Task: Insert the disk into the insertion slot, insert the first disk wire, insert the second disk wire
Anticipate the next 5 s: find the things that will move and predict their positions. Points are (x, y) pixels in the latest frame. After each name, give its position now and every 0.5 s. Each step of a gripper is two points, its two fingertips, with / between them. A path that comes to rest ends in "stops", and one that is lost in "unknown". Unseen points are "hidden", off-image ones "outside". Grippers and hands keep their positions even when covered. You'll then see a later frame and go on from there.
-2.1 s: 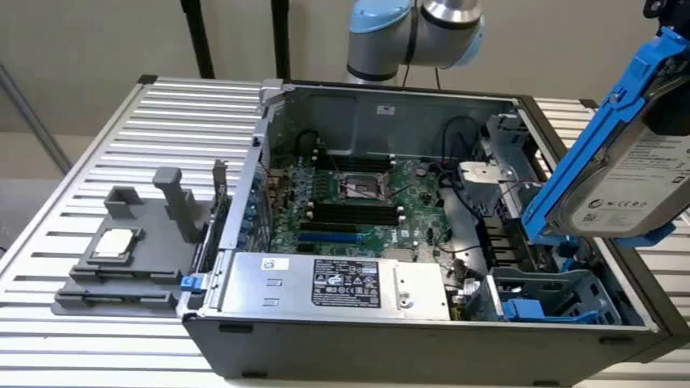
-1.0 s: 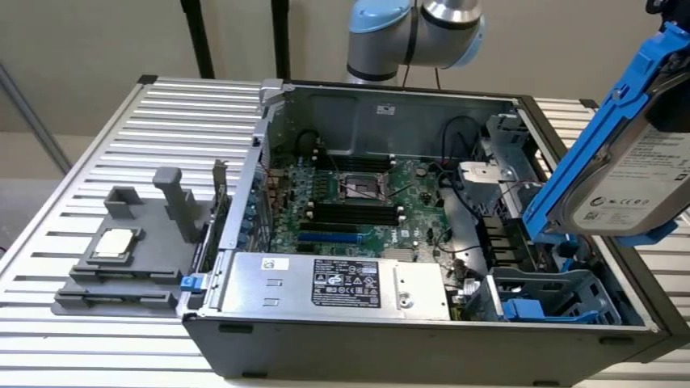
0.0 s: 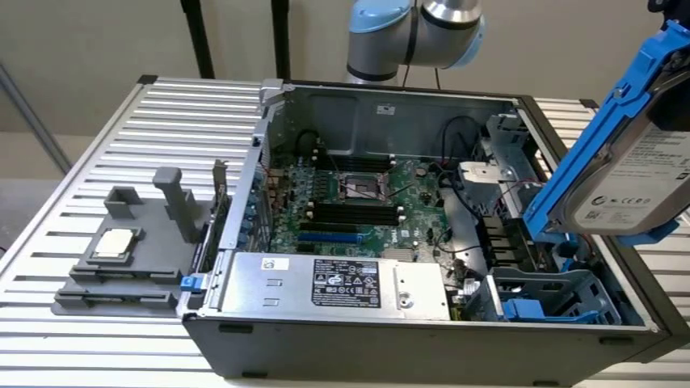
hard disk in blue caddy: (644, 149) (646, 156) (648, 166) (647, 176) (646, 186) (641, 192) (636, 199) (632, 208) (628, 218) (622, 225) (616, 230)
gripper: (644, 101)/(669, 122) (645, 108)/(670, 129) (644, 119)/(668, 141) (644, 132)/(667, 154) (642, 142)/(664, 165) (635, 149)/(656, 171) (629, 152)/(647, 174) (626, 165)/(643, 188) (623, 175)/(640, 198) (617, 182)/(633, 206) (608, 191)/(623, 214)

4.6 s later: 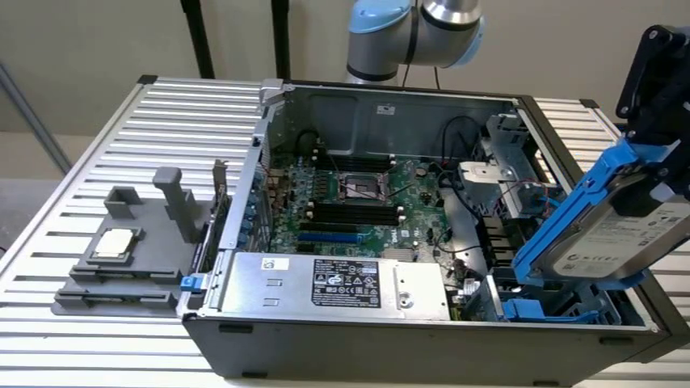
hard disk in blue caddy: (621, 226) (615, 231) (610, 235) (606, 236) (603, 237) (600, 236) (597, 234) stops
gripper: (615, 184)/(631, 207) (607, 192)/(622, 216) (599, 199)/(613, 223) (594, 203)/(608, 226) (592, 205)/(606, 228) (590, 206)/(604, 229) (586, 203)/(601, 226) stops

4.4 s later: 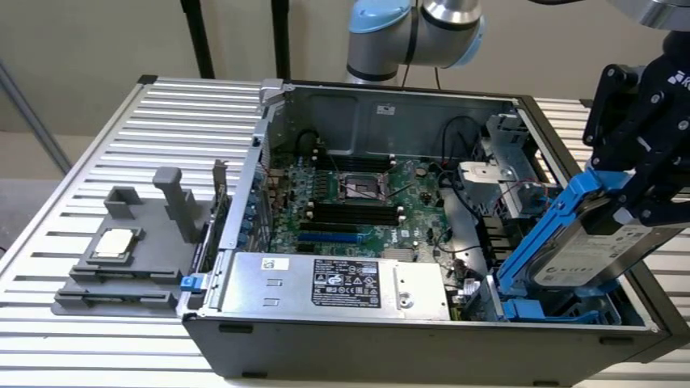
gripper: (584, 206)/(598, 228) (583, 206)/(596, 229) (581, 206)/(595, 229) (582, 207)/(596, 230) (582, 208)/(596, 231) (581, 210)/(594, 233) (579, 212)/(593, 234) (578, 214)/(591, 236) (576, 214)/(589, 237) stops

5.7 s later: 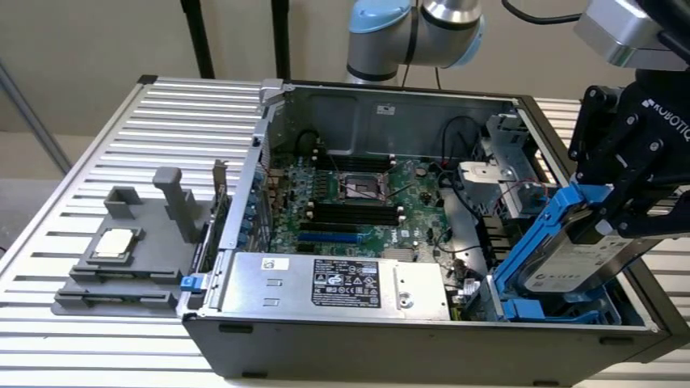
hard disk in blue caddy: (583, 242) (582, 244) (580, 245) (579, 247) (578, 248) (577, 249) (557, 273) (538, 296) stops
gripper: (570, 216)/(583, 238) (569, 218)/(581, 240) (567, 220)/(579, 241) (565, 221)/(577, 243) (564, 222)/(576, 244) (563, 223)/(575, 245) (562, 223)/(575, 246) (561, 220)/(577, 249) (568, 220)/(584, 249) (576, 221)/(592, 248) (583, 225)/(595, 245)

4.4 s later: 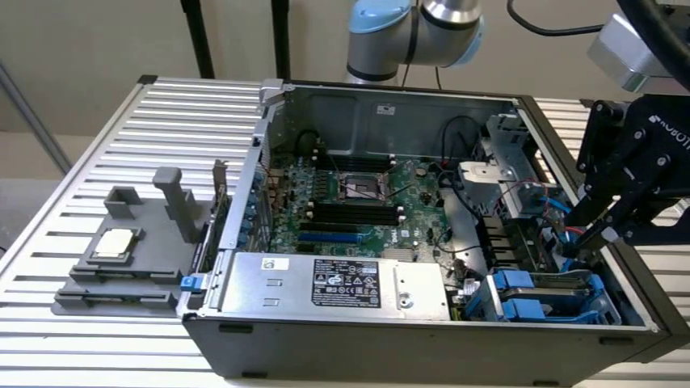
gripper: (575, 221)/(590, 248) (581, 225)/(593, 245) (585, 225)/(598, 245) (585, 225)/(598, 245) (585, 225)/(598, 245) (586, 225)/(598, 245) (599, 227)/(611, 247) (602, 230)/(614, 249) (594, 229)/(605, 248) (587, 228)/(598, 246) (588, 234)/(599, 251)

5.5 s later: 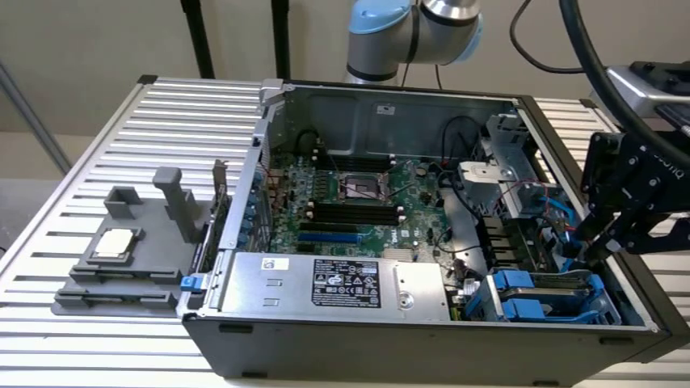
gripper: (585, 239)/(597, 256) (579, 242)/(590, 259) (566, 242)/(578, 260) (554, 240)/(568, 263) (558, 247)/(572, 271) (562, 256)/(577, 282) (566, 261)/(581, 287) (574, 264)/(585, 283) (584, 266)/(594, 285) (588, 263)/(598, 281) (586, 257)/(596, 276)

